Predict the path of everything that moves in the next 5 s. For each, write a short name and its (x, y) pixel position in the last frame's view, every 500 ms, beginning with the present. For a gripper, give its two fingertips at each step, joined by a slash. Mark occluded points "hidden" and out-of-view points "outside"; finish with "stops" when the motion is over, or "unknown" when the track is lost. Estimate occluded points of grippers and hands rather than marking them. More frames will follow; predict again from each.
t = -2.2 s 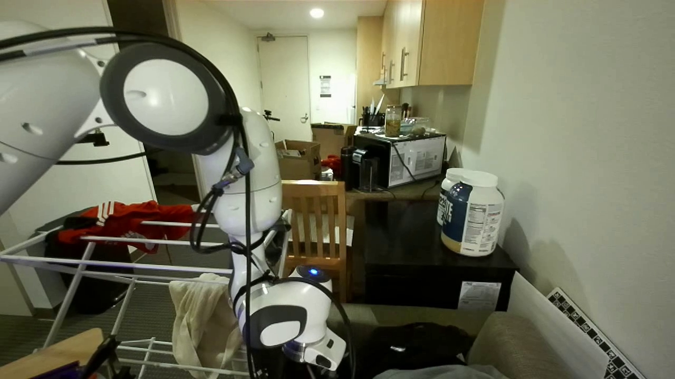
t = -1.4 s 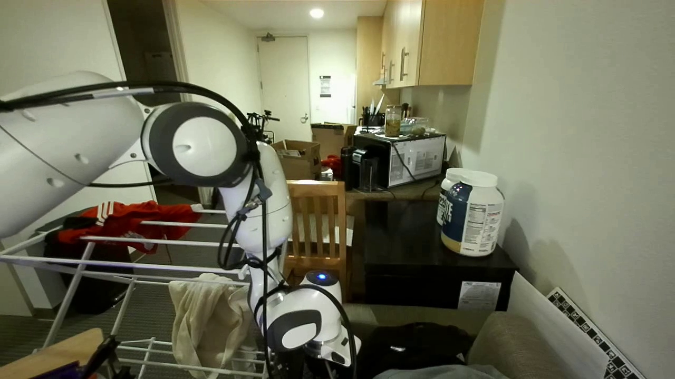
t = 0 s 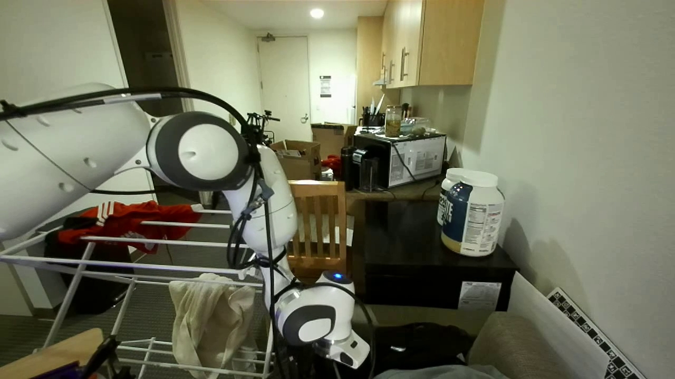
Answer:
dark grey towel: (295, 366) (299, 366) (307, 364) (316, 361) (326, 353) (331, 342) (335, 330) (340, 317) stops
gripper: outside outside (350, 376)/(349, 372) (356, 351)/(354, 347) (360, 318)/(358, 315) (361, 289)/(358, 286) (363, 253)/(360, 250) (364, 229)/(361, 226) stops

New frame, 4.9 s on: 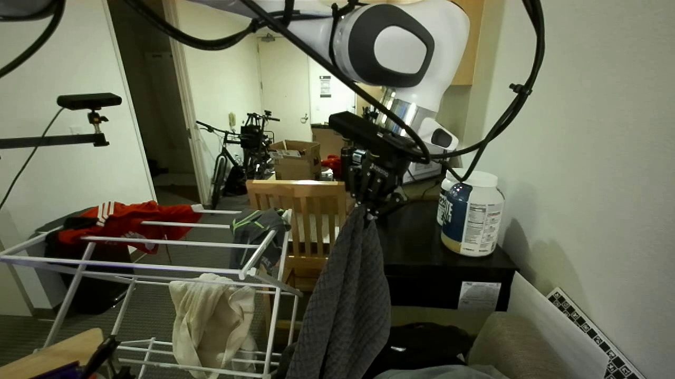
dark grey towel: (342, 314) (338, 306) (327, 288) (316, 276) (299, 263) (269, 249) (241, 240) (217, 234) stops
gripper: (362, 228)/(358, 226) (359, 220)/(356, 218) (335, 174)/(332, 172) (310, 140)/(307, 138) (283, 113)/(280, 111) (235, 84)/(231, 82) (182, 57)/(177, 55) (151, 48)/(146, 45) (153, 49)/(148, 47) (168, 52)/(164, 50) (178, 52)/(175, 50)

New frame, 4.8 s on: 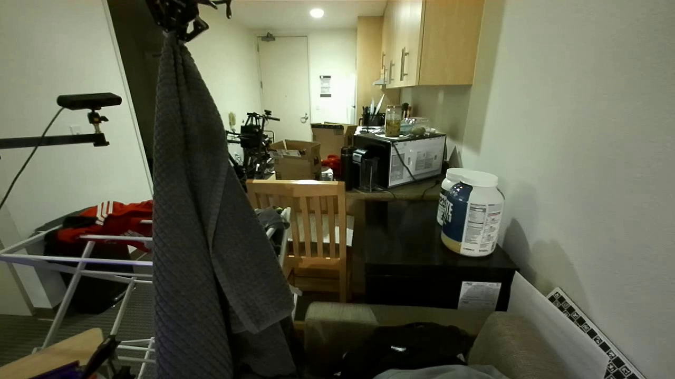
dark grey towel: (213, 238) (215, 238) (209, 238) (204, 234) (201, 230) (197, 225) (196, 226) (197, 239) (201, 250) (203, 252) (212, 255)
gripper: (176, 52)/(172, 50) (177, 54)/(173, 52) (172, 54)/(168, 52) (175, 47)/(171, 45) (180, 27)/(175, 24) (165, 7)/(161, 5) (159, 12)/(155, 9) (179, 51)/(175, 49) (189, 74)/(186, 73) (193, 75)/(189, 74) (235, 77)/(232, 75)

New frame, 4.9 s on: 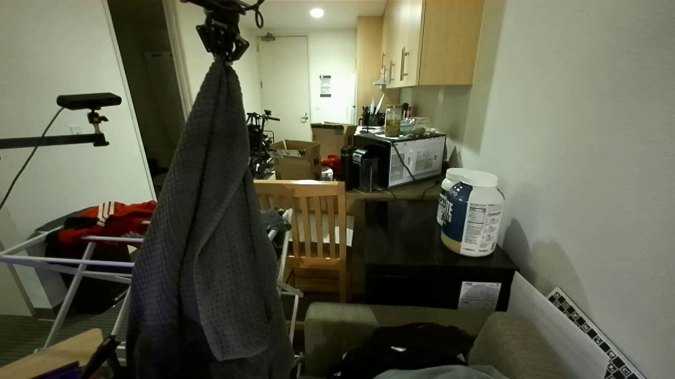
dark grey towel: (208, 254) (240, 266) (256, 270) (265, 268) (282, 264) (293, 262) (313, 267) (333, 277) (341, 286) (353, 291) (370, 297)
gripper: (226, 75)/(223, 74) (293, 107)/(290, 105) (317, 126)/(315, 124) (334, 128)/(332, 126) (348, 131)/(346, 129) (359, 132)/(355, 131) (355, 119)/(352, 118) (358, 138)/(355, 137) (379, 166)/(375, 165) (398, 178)/(394, 177) (426, 190)/(422, 188)

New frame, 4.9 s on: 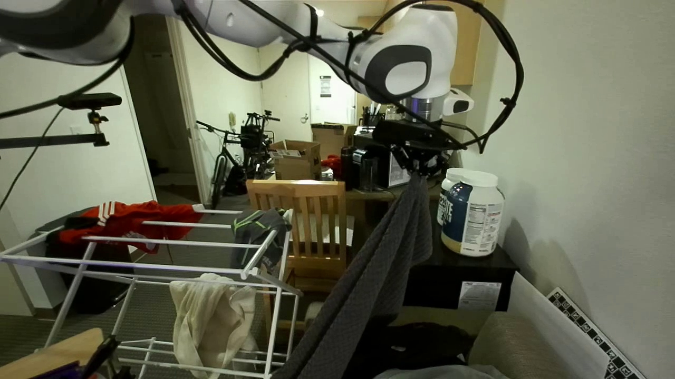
dark grey towel: (367, 295) (377, 303) (394, 323) (411, 347) (416, 358) stops
gripper: (418, 186)/(415, 185) (443, 198)/(439, 197) (473, 218)/(469, 217) (491, 222)/(479, 218) (497, 224)/(469, 215) (497, 224)/(469, 215) (497, 224)/(469, 215) (497, 224)/(469, 215) (474, 228)/(437, 215) (440, 238)/(411, 226) (433, 246)/(406, 235)

